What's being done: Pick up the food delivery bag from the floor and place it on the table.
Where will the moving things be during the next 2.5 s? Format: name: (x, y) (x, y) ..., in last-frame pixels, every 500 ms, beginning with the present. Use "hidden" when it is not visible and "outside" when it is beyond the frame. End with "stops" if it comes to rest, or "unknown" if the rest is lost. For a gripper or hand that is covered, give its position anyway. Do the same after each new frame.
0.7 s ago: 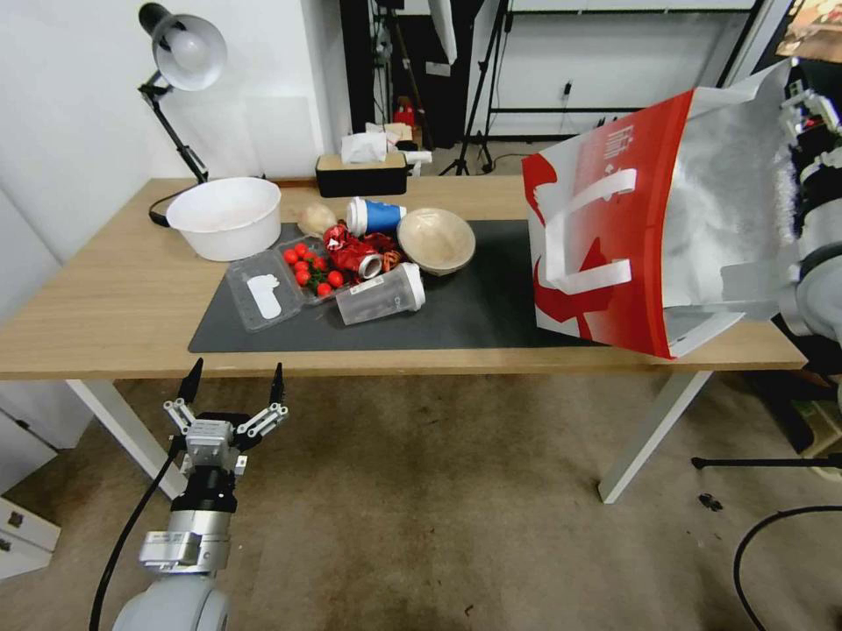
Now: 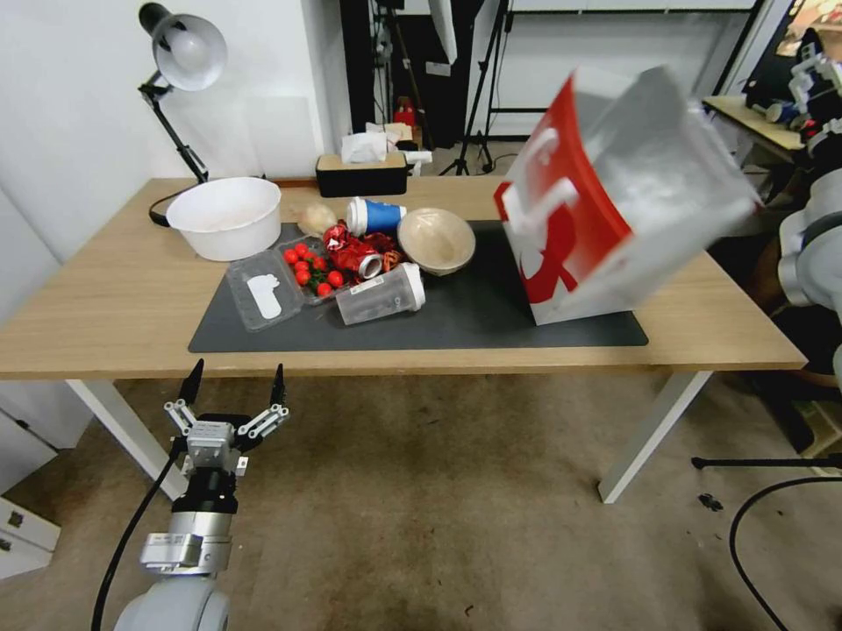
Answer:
red and white delivery bag: (618, 200) (584, 200) stops
robot's left gripper: (241, 375) (244, 375) (241, 378) (242, 384) (247, 391) (249, 394)
robot's right gripper: (834, 65) (802, 109) (707, 231) (645, 326) (624, 394) (623, 399)

